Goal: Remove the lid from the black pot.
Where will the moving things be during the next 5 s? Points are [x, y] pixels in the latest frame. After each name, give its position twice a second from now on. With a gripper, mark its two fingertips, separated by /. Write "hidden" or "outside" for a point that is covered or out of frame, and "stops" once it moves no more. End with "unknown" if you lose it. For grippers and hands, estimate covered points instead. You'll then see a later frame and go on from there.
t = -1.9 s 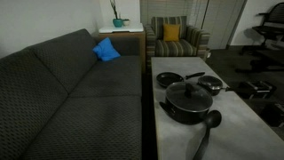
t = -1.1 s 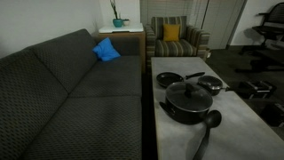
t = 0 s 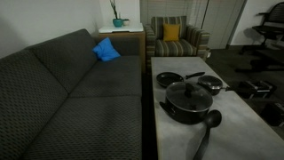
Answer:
gripper: outside outside outside [251, 2]/[245, 12] [237, 8]/[229, 16] [220, 24]/[208, 30] [222, 25]/[207, 32] [218, 44]/[200, 48] [212, 62]/[195, 66] [209, 63]/[193, 67] [203, 74]/[188, 79]

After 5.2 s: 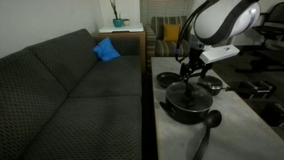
large glass lid with black knob: [189, 96] [189, 96] [189, 96] [189, 95] [191, 87] [202, 82] [231, 87] [254, 97] [259, 106] [256, 112] [253, 119]
gripper: [201, 78]/[187, 83] [199, 86]/[184, 90] [193, 89]/[183, 92] [191, 89]/[185, 90] [191, 82]/[185, 83] [201, 72]/[195, 74] [231, 77]/[224, 79] [260, 87]/[251, 90] [261, 97]/[251, 98] [264, 110]/[253, 110] [257, 113]/[247, 112]

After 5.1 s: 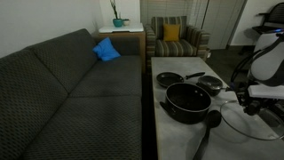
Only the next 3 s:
large glass lid with black knob: [253, 120] [245, 119] [239, 122] stops
black serving spoon: [207, 134] [217, 136] [219, 139] [222, 144] stops
gripper: [256, 112]/[246, 111] [249, 113]/[239, 111] [243, 117]/[235, 115] [242, 116]/[233, 113] [246, 116]/[231, 112] [249, 105]/[229, 101] unknown

